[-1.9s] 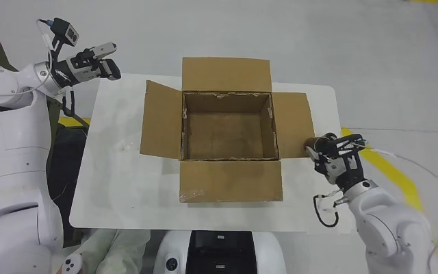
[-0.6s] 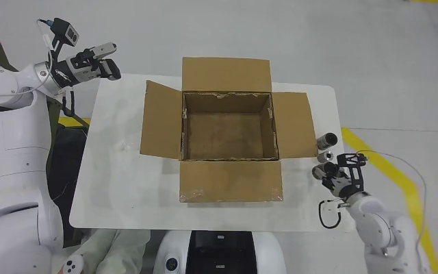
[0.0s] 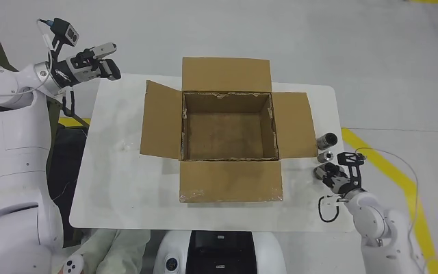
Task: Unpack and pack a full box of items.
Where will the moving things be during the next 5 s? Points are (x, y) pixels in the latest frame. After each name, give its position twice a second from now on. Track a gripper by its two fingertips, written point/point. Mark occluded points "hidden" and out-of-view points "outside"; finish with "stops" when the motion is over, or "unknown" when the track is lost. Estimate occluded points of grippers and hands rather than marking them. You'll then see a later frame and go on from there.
large dark metal cylinder: (324, 172) (324, 172) (324, 173) (324, 173) (324, 173) (324, 173) (324, 173) (326, 172) (327, 171) (332, 166) (343, 156)
robot's right gripper: (317, 168)/(332, 169) (312, 170)/(338, 172) (314, 173)/(353, 174) (315, 174)/(356, 173) (312, 173)/(351, 172) (309, 171)/(345, 172) (309, 170)/(339, 171) (315, 169)/(331, 169) (316, 168)/(332, 167) (323, 164)/(341, 163) (335, 153)/(355, 153)

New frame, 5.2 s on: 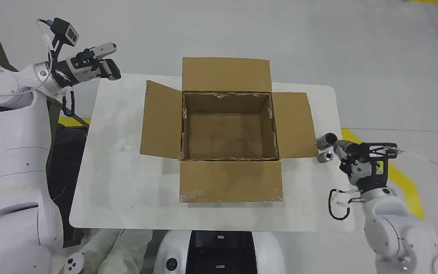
large dark metal cylinder: (347, 149) (328, 132) (292, 115) (247, 113) (218, 118) (207, 128) (209, 133) stops
robot's right gripper: (338, 146)/(358, 145) (319, 131)/(341, 126) (282, 117)/(302, 108) (234, 117)/(249, 104) (209, 124)/(221, 112) (199, 132)/(210, 120) (199, 136)/(210, 124) (200, 137)/(215, 122) (203, 132)/(228, 108) (233, 129)/(264, 107) (272, 129)/(309, 116)

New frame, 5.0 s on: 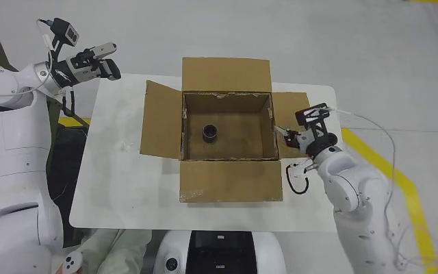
small silver metal cylinder: hidden (325, 157) (325, 157) (325, 157) (325, 157) (325, 157) (325, 157) (337, 147) (339, 132) (315, 120) (274, 121)
robot's right gripper: (272, 129)/(309, 116) (306, 137)/(344, 134) (320, 144)/(353, 147) (317, 153)/(347, 156) (313, 154)/(338, 157) (316, 154)/(332, 156) (320, 154)/(328, 155) (331, 147)/(341, 149) (341, 129)/(352, 130) (310, 112)/(321, 110) (257, 113)/(267, 108)

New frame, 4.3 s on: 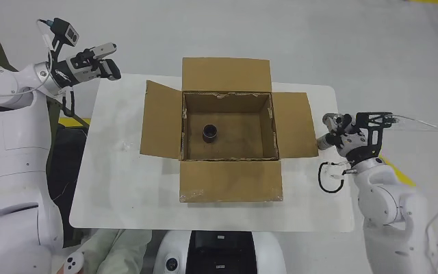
small silver metal cylinder: (331, 119) (291, 120) (250, 121) (226, 122) (227, 122) (227, 125) stops
robot's right gripper: (328, 118)/(339, 117) (278, 110)/(288, 106) (236, 117)/(245, 111) (220, 125)/(227, 119) (222, 126)/(229, 120) (221, 128)/(228, 122) (219, 132)/(232, 122) (219, 127)/(237, 113) (223, 128)/(244, 110) (253, 124)/(279, 108) (297, 128)/(325, 121)

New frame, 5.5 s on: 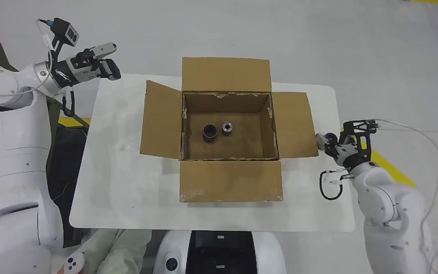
large dark metal cylinder: (326, 141) (326, 141) (326, 141) (326, 141) (327, 141) (328, 137) (330, 129) (327, 115) (304, 106) (274, 107) (259, 109)
robot's right gripper: (314, 135)/(344, 133) (321, 141)/(349, 143) (317, 140)/(348, 143) (315, 137)/(345, 140) (317, 136)/(337, 138) (320, 134)/(333, 135) (323, 126)/(338, 127) (324, 112)/(340, 111) (295, 103)/(312, 98) (261, 108)/(277, 100) (246, 113)/(261, 104)

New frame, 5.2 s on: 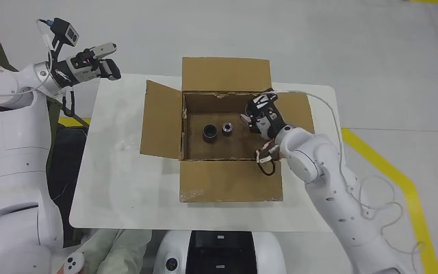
large dark metal cylinder: (253, 110) (245, 118) (244, 121) (243, 124) (243, 127) stops
robot's right gripper: (241, 114)/(255, 106) (235, 121)/(248, 113) (235, 124)/(247, 117) (234, 128)/(246, 121) (232, 131)/(251, 119) (229, 129)/(250, 114) (224, 139)/(245, 119) (226, 143)/(251, 117) (228, 144)/(257, 115) stops

